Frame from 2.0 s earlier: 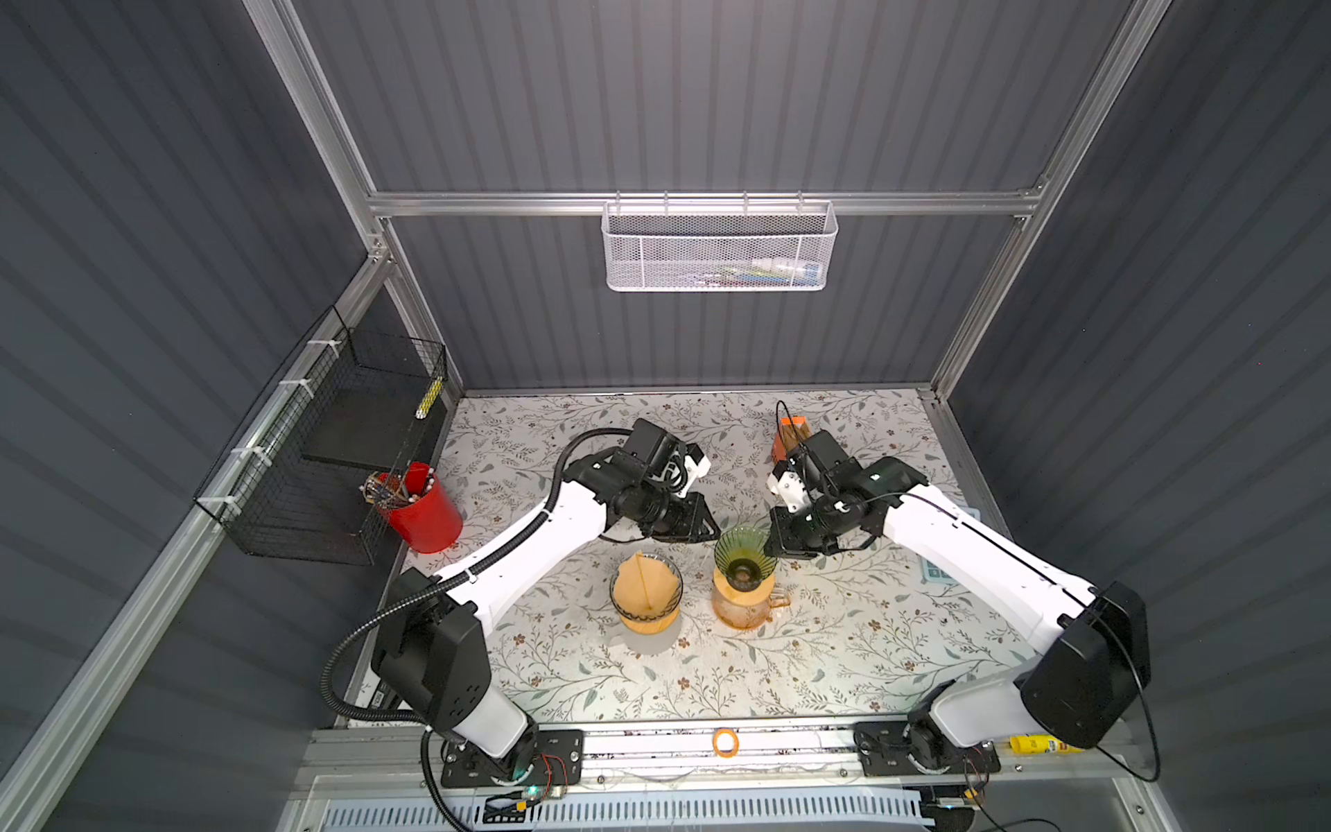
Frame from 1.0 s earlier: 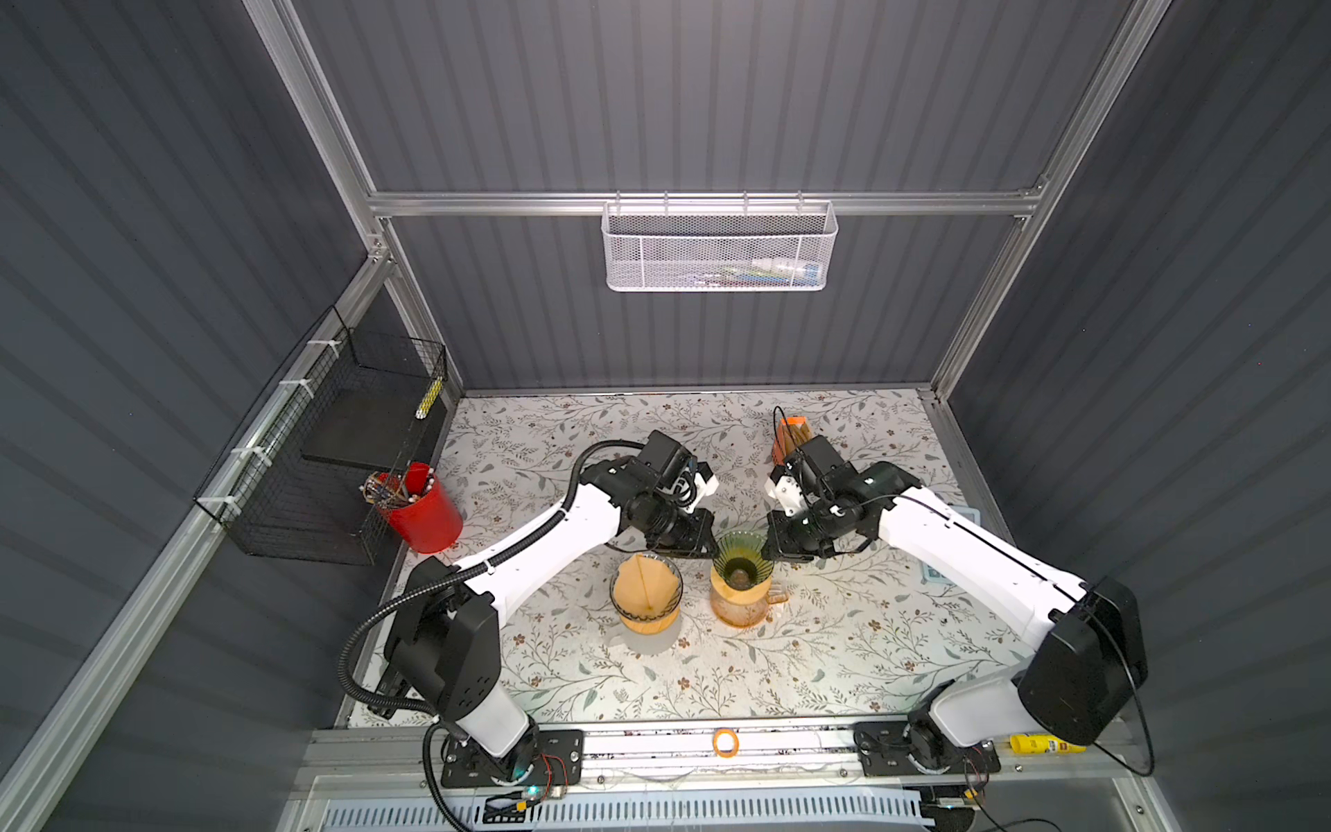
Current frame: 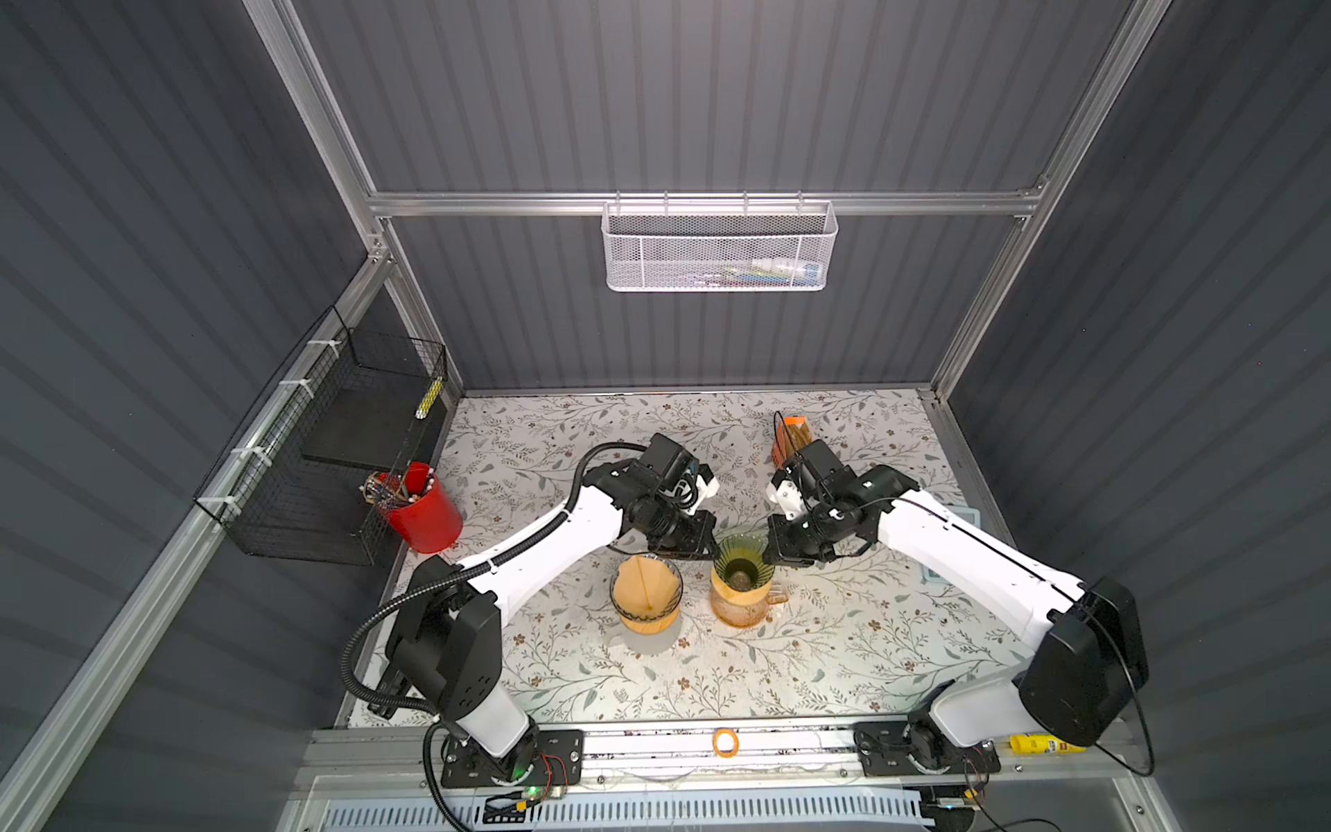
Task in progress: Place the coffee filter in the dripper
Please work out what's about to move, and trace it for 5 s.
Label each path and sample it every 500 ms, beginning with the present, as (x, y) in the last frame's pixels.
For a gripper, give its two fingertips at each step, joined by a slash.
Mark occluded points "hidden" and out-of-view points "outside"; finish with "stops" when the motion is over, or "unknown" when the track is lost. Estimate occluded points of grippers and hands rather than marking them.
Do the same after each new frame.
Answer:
robot's left gripper: (718, 555)/(720, 556) (718, 555)/(719, 555) (718, 553)/(720, 553) (717, 556)/(724, 557) (711, 550)/(724, 552) (707, 532)/(719, 536) (696, 479)/(709, 480) (685, 451)/(698, 450) (675, 459)/(687, 458) stops
robot's right gripper: (765, 561)/(767, 561) (765, 561)/(767, 561) (765, 559)/(767, 560) (761, 556)/(770, 556) (757, 547)/(773, 548) (766, 528)/(783, 529) (803, 495)/(819, 498) (795, 481)/(804, 482) (786, 469)/(797, 470) stops

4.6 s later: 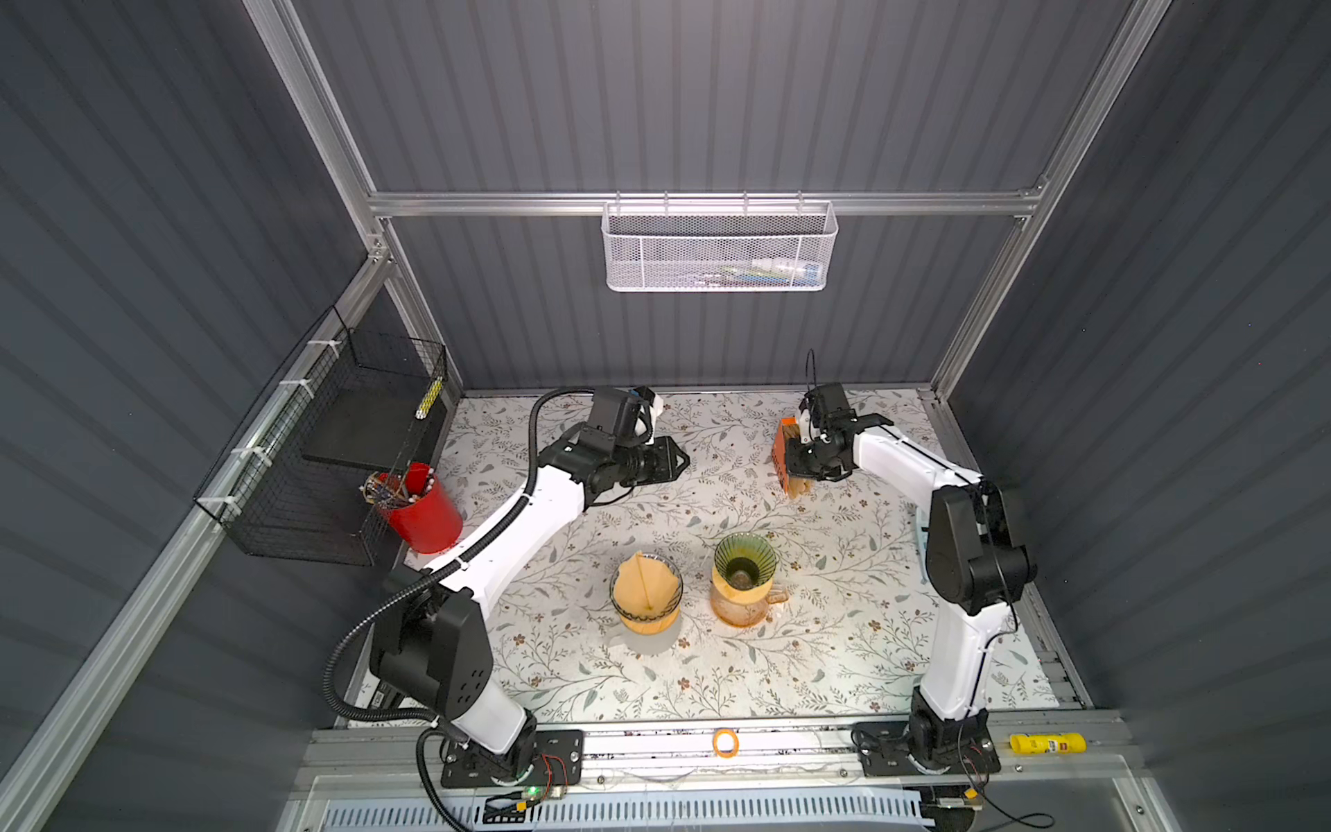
brown paper coffee filter: (796, 462) (796, 462) (796, 462) (796, 462) (796, 462) (796, 462) (796, 463) (795, 464) (794, 466) (800, 476) (809, 487)
robot's right gripper: (786, 468)/(794, 469) (786, 471)/(793, 472) (785, 472)/(794, 473) (784, 468)/(794, 469) (781, 469)/(789, 470) (786, 472)/(789, 472) (784, 465)/(788, 465) (785, 469)/(786, 469) (789, 471)/(790, 471) (798, 481)/(799, 481) (806, 488)/(807, 488)

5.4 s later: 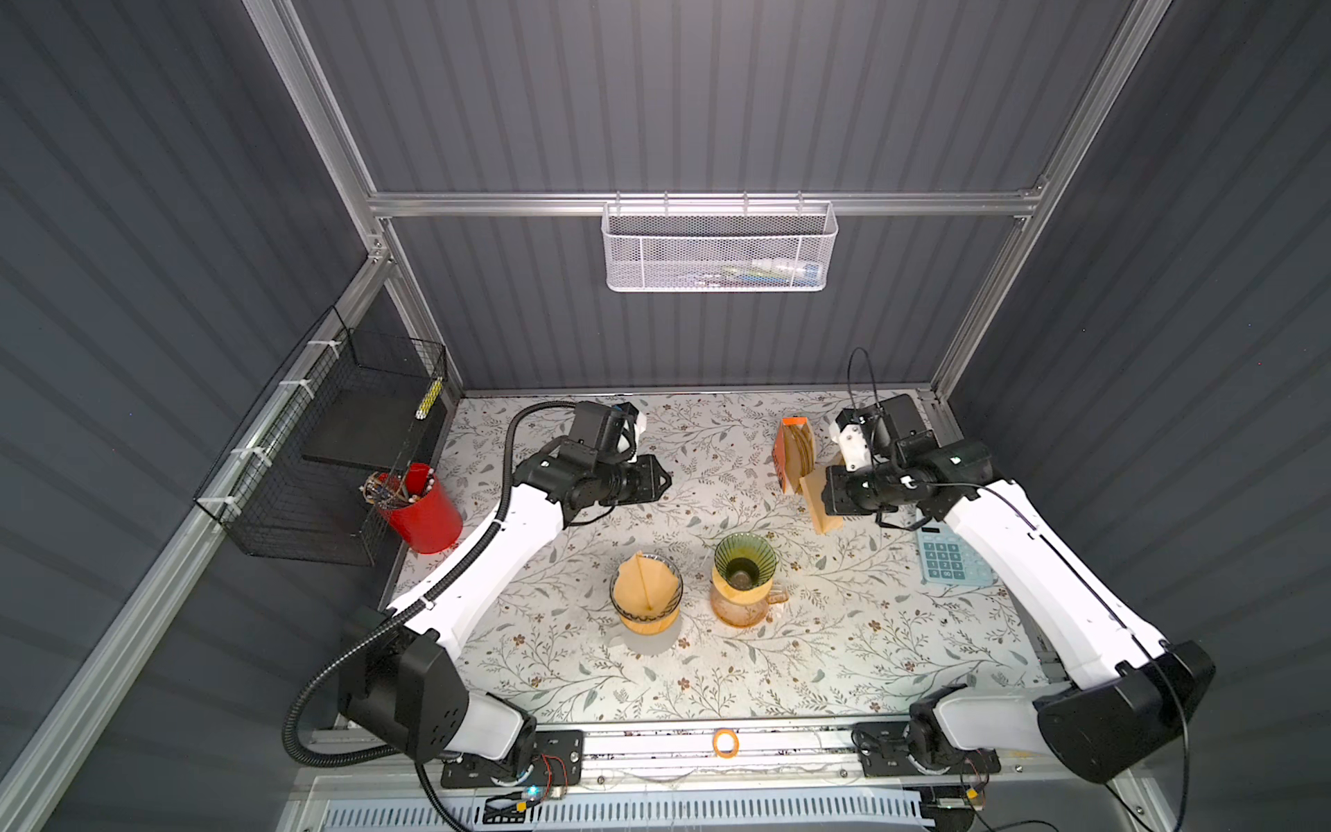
brown paper coffee filter: (821, 499) (811, 522) (794, 540) (779, 556) (765, 566) stops
robot's left gripper: (655, 479)/(668, 478) (642, 490)/(657, 489) (627, 500)/(642, 500) (624, 503)/(639, 503) (625, 504)/(640, 503) (626, 504)/(641, 504) (629, 504)/(644, 504) (692, 524)/(705, 527) (758, 516)/(767, 518) (752, 532)/(760, 534) (744, 539)/(751, 540)
robot's right gripper: (823, 497)/(824, 497) (815, 530)/(816, 530) (795, 542)/(795, 542) (777, 552)/(777, 551) (763, 555)/(763, 554) (753, 554)/(756, 552) (743, 549)/(753, 543) (767, 529)/(779, 526) (779, 525)/(788, 525) (765, 520)/(773, 520) (753, 539)/(760, 538)

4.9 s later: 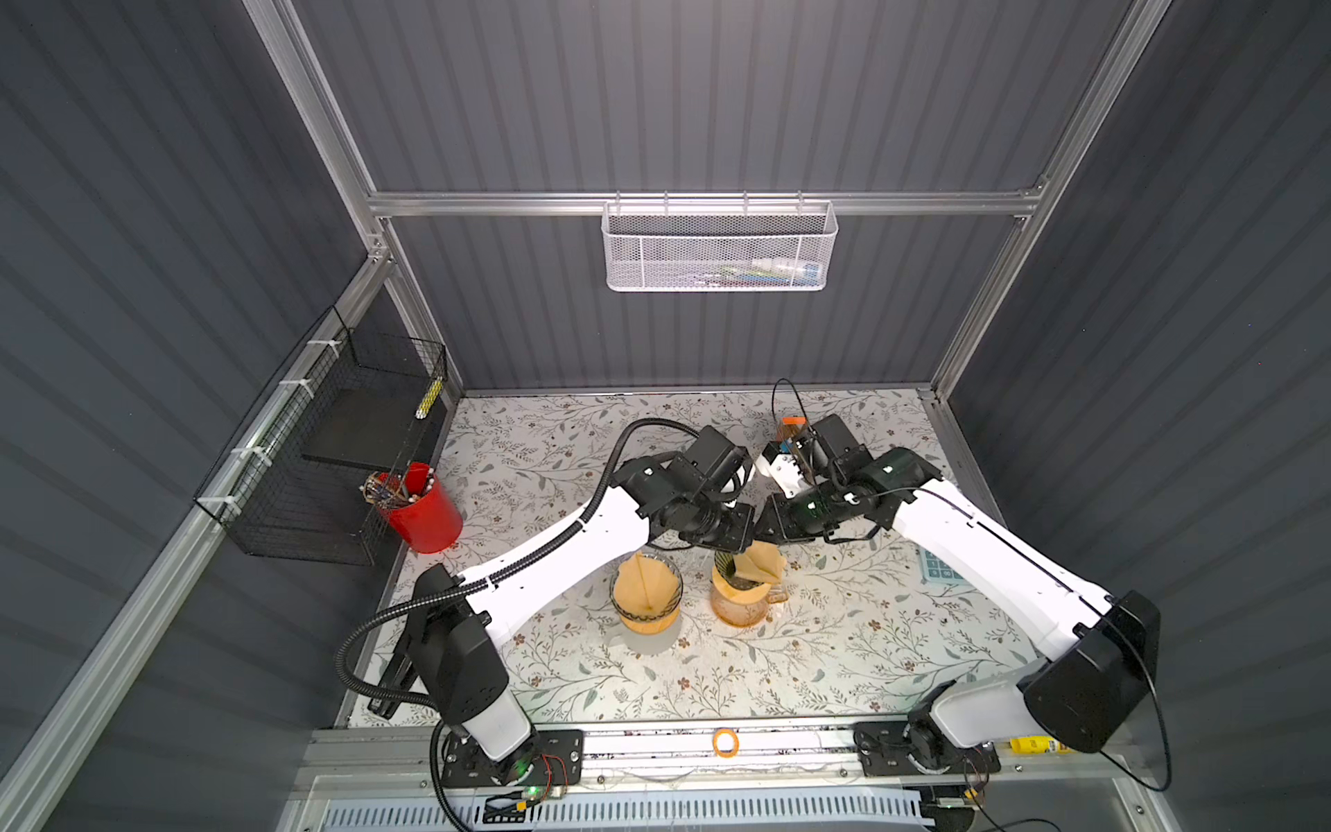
robot's left gripper: (744, 539)/(752, 541) (740, 545)/(747, 547) (738, 546)/(746, 548) (736, 550)/(743, 552) (733, 555)/(740, 556) (730, 560)/(737, 562) (731, 560)/(737, 561) (728, 561)/(734, 563) (729, 561)/(734, 562) (728, 559)/(734, 560) (727, 544)/(733, 546)

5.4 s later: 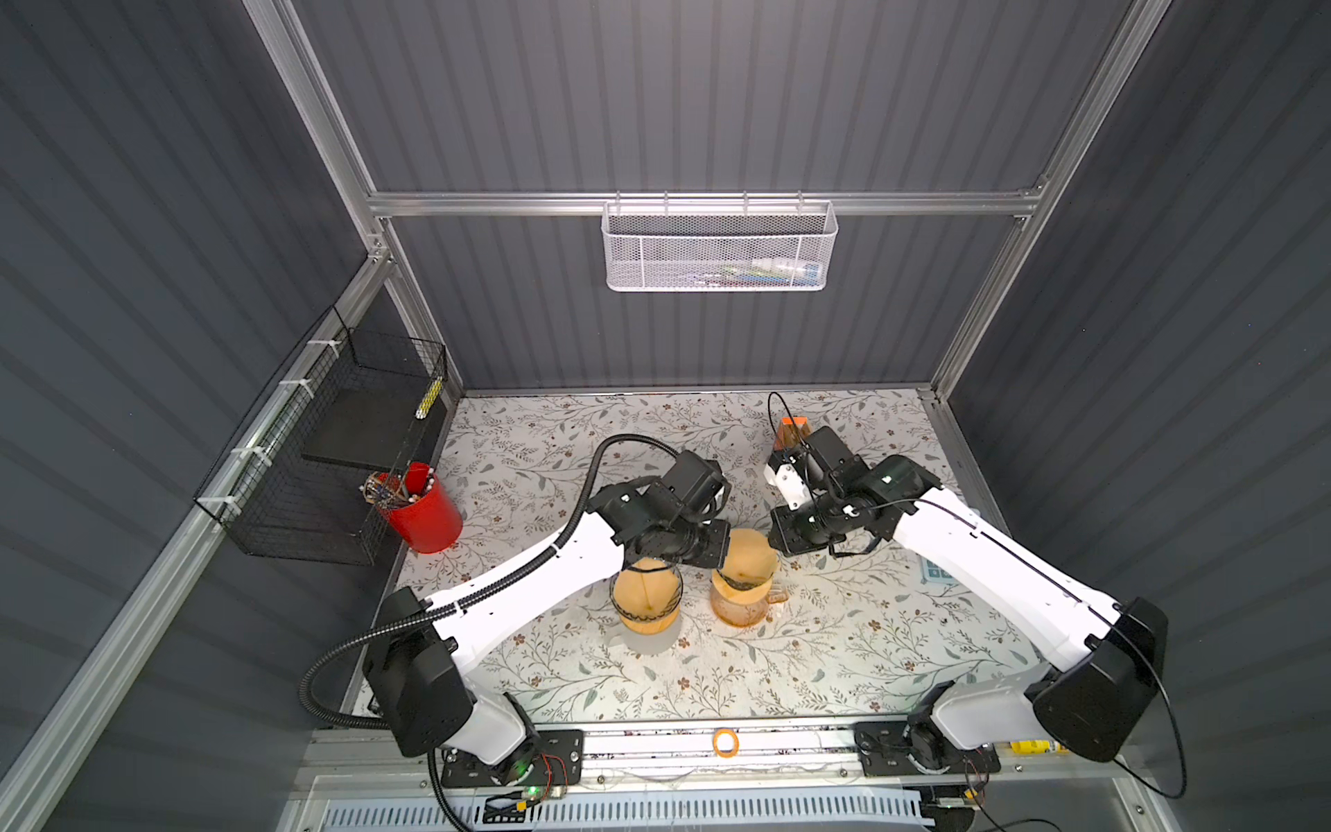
robot's right gripper: (769, 544)/(777, 542) (773, 553)/(777, 553) (771, 554)/(773, 554) (770, 553)/(771, 553) (769, 555)/(777, 553) (771, 546)/(780, 544) (770, 554)/(773, 554) (768, 565)/(771, 565) (766, 570)/(769, 570) (767, 569)/(770, 569) (763, 556)/(769, 554)

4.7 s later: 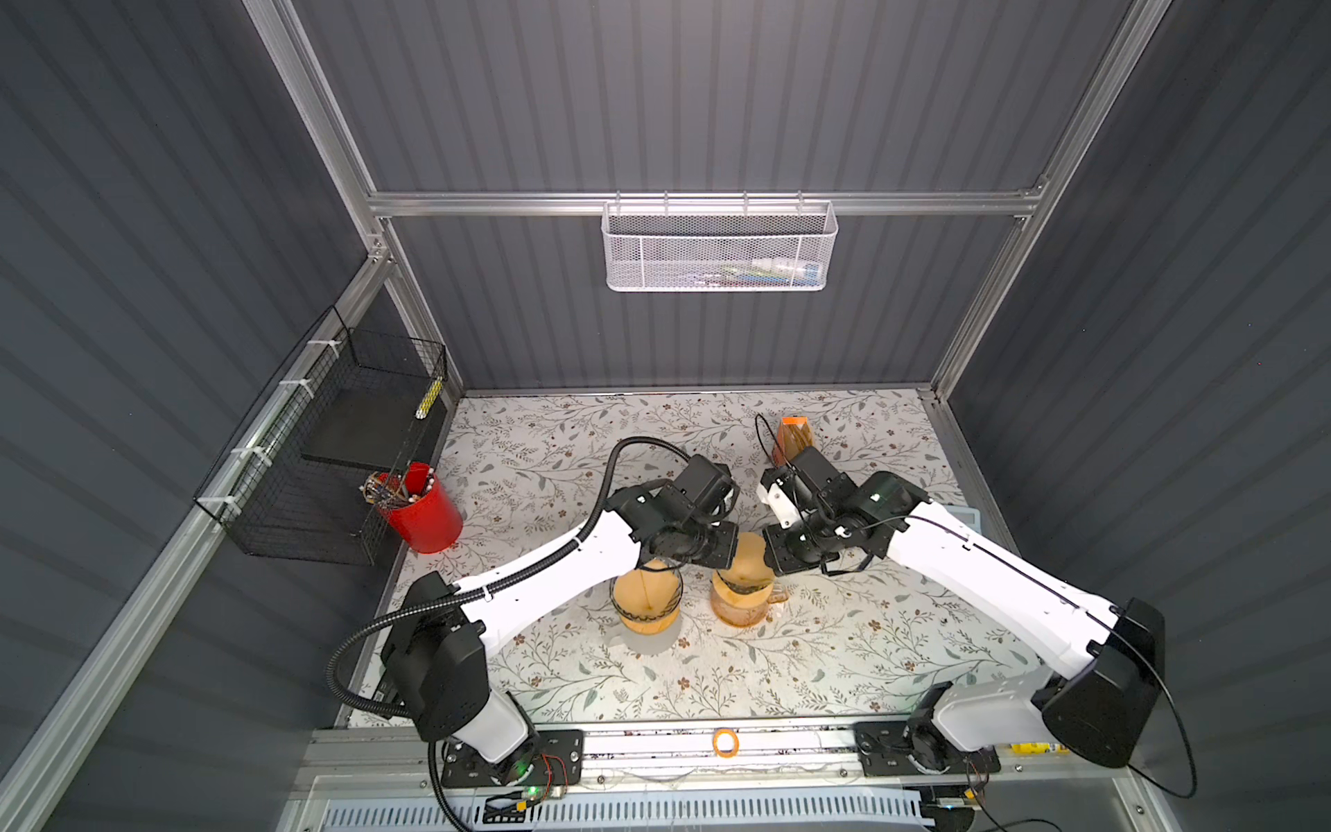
robot's left gripper: (726, 547)/(732, 549) (727, 541)/(733, 542) (725, 543)/(731, 544) (722, 546)/(728, 548) (721, 545)/(727, 547) (721, 541)/(728, 543) (712, 517)/(730, 521) (635, 444)/(692, 442) (521, 430)/(578, 414) (486, 472)/(539, 454) (487, 523)/(537, 507)
robot's right gripper: (765, 562)/(770, 561) (765, 554)/(771, 553) (766, 556)/(772, 555) (767, 559)/(772, 557) (767, 559)/(772, 557) (767, 552)/(772, 551) (770, 538)/(777, 536) (795, 483)/(849, 481) (858, 468)/(914, 479) (882, 488)/(936, 506) (888, 510)/(940, 528)

